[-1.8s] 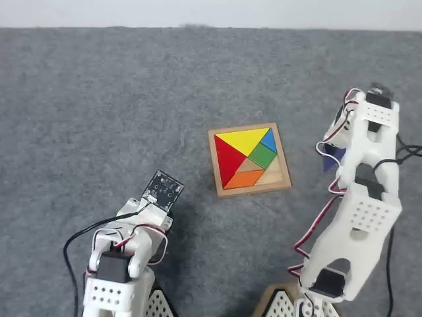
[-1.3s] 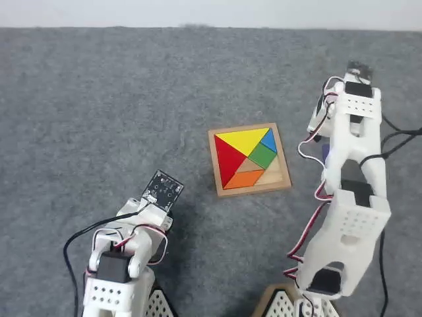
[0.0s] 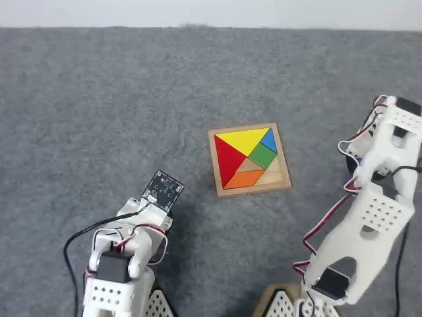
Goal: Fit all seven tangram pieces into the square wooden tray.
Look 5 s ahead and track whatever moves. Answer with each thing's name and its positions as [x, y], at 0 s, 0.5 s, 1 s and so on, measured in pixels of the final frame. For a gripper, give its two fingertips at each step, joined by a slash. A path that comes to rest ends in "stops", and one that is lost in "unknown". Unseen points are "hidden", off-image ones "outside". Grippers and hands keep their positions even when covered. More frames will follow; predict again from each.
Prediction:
purple triangle tangram piece: [355, 165] hidden hidden hidden hidden hidden [365, 157] [359, 157] [345, 160] [319, 166] [279, 166]
right gripper: [351, 169]/[371, 174] [355, 174]/[375, 178] [347, 172]/[368, 176] [352, 172]/[373, 176] [356, 172]/[374, 174] [360, 164]/[376, 167] [358, 156]/[374, 160] [352, 156]/[367, 160] [339, 159]/[354, 164] [312, 163]/[327, 168] [272, 162]/[288, 168]

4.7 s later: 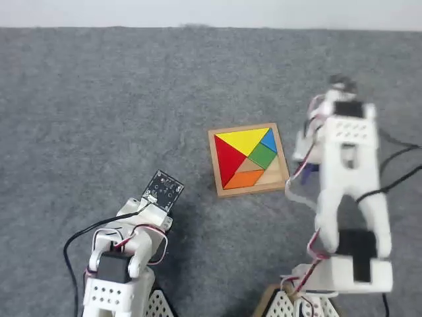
purple triangle tangram piece: [310, 168] [264, 165] [260, 167] [266, 171] [272, 174] stops
right gripper: [303, 164]/[318, 170] [257, 161]/[272, 167] [253, 162]/[269, 172] [274, 159]/[291, 169] [281, 152]/[298, 160] [279, 153]/[297, 156] [306, 186]/[322, 188] [315, 205]/[325, 207] [317, 208]/[324, 209] [315, 214]/[322, 215] [315, 217]/[321, 218]

